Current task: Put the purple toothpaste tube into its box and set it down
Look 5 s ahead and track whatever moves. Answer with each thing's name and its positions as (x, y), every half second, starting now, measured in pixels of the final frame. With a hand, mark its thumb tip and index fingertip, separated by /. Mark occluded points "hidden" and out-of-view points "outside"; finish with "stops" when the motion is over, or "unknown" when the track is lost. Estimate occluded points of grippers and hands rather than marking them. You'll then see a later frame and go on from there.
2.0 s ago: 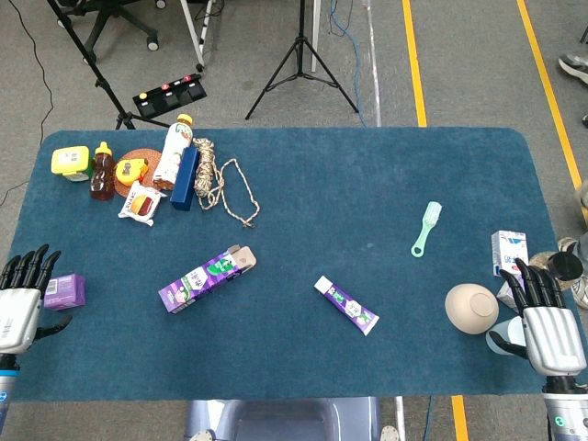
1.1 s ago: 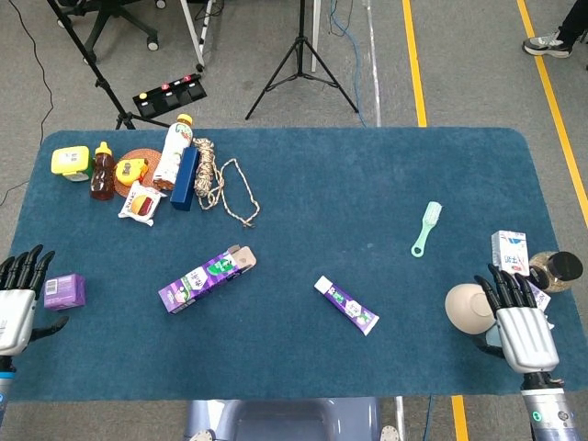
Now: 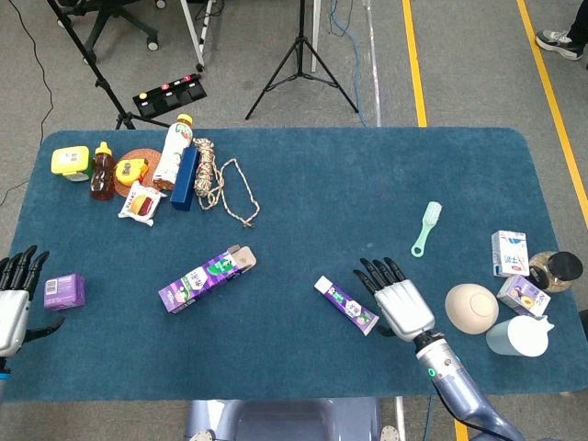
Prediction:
purple toothpaste tube: (347, 306) (347, 306) (348, 304) (350, 297) (354, 294) stops
left robot hand: (63, 318)/(48, 252) (63, 317)/(48, 252) (64, 317)/(49, 252) (63, 317)/(48, 252) (63, 318)/(48, 252) (62, 318)/(47, 252) (63, 318)/(48, 252) (66, 318)/(51, 253) (94, 312)/(83, 245) (143, 311)/(139, 244) (182, 308)/(180, 244)
right robot hand: (377, 327)/(355, 271) (353, 326)/(325, 271) (348, 323)/(323, 270) (356, 310)/(334, 257) (360, 312)/(337, 257) (359, 305)/(346, 264) (357, 304)/(347, 271) (353, 302)/(344, 274) (354, 304)/(345, 275) stops

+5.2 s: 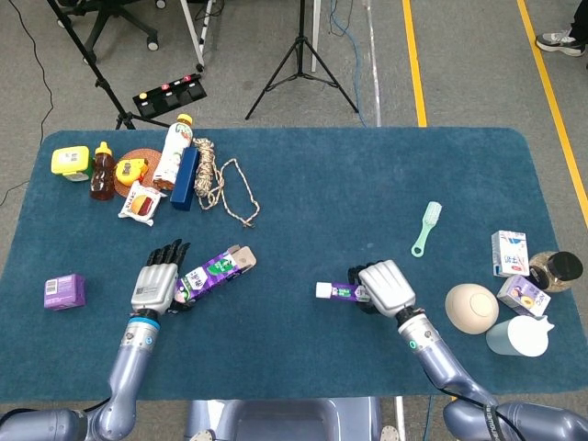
purple toothpaste tube: (355, 293) (355, 293) (352, 296) (353, 297) (350, 299) (338, 300) (327, 293) (326, 286) (327, 281) stops
long purple toothpaste box: (206, 279) (206, 267) (205, 262) (205, 262) (211, 260) (232, 260) (253, 267) (255, 269) (255, 269) (258, 272) (264, 272)
left robot hand: (191, 305)/(189, 243) (187, 285)/(187, 224) (190, 283)/(198, 224) (193, 282)/(203, 235) (199, 278)/(207, 241) (214, 275)/(229, 239) (234, 278)/(250, 244) (238, 281)/(252, 247) (239, 282)/(251, 247) (242, 285)/(255, 249) (249, 286)/(262, 250)
right robot hand: (357, 303)/(350, 275) (357, 303)/(349, 275) (354, 305)/(347, 277) (355, 306)/(347, 278) (353, 309)/(344, 281) (342, 310)/(332, 281) (332, 304)/(322, 274) (331, 297)/(322, 266) (333, 291)/(323, 261) stops

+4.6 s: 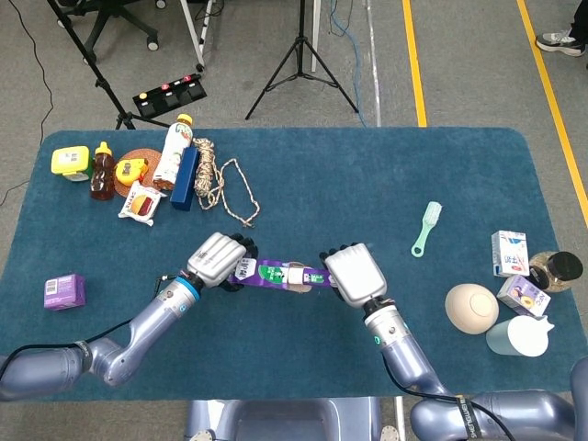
purple toothpaste tube: (327, 278) (328, 277) (328, 278) (329, 278) (332, 277) (330, 278) (322, 280) (310, 278) (298, 273) hidden hidden
long purple toothpaste box: (260, 273) (265, 272) (267, 269) (270, 268) (275, 270) (281, 272) (284, 273) (284, 274) (281, 269) (268, 256) (267, 252)
left robot hand: (243, 286)/(256, 250) (250, 286)/(263, 250) (254, 284)/(268, 249) (254, 282)/(270, 248) (258, 283)/(275, 249) (264, 286)/(281, 250) (269, 286)/(285, 250) (274, 289)/(290, 249) (278, 286)/(288, 250) (266, 268)/(279, 238) (265, 264)/(283, 228)
right robot hand: (333, 289)/(322, 257) (332, 288)/(320, 257) (330, 289)/(318, 258) (329, 288)/(318, 258) (323, 289)/(315, 260) (313, 290)/(306, 264) (304, 290)/(295, 266) (296, 287)/(285, 253) (288, 280)/(277, 237) (328, 262)/(315, 211) (361, 259)/(345, 206)

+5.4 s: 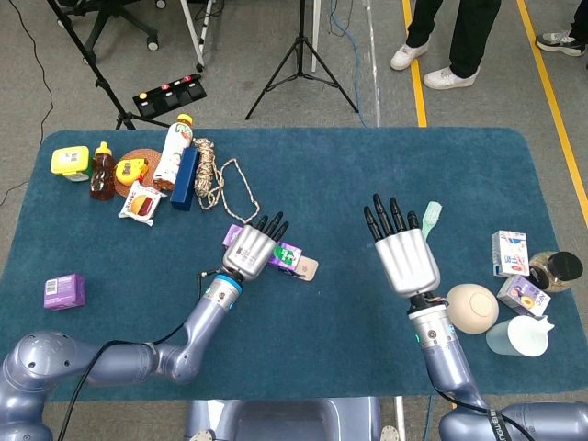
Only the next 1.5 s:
left robot hand: (266, 265)/(288, 222) (223, 268)/(243, 212) (130, 279)/(128, 213) (70, 309)/(49, 239)
right robot hand: (383, 259)/(366, 208) (397, 262)/(380, 211) (431, 273)/(422, 218) (458, 289)/(460, 228)

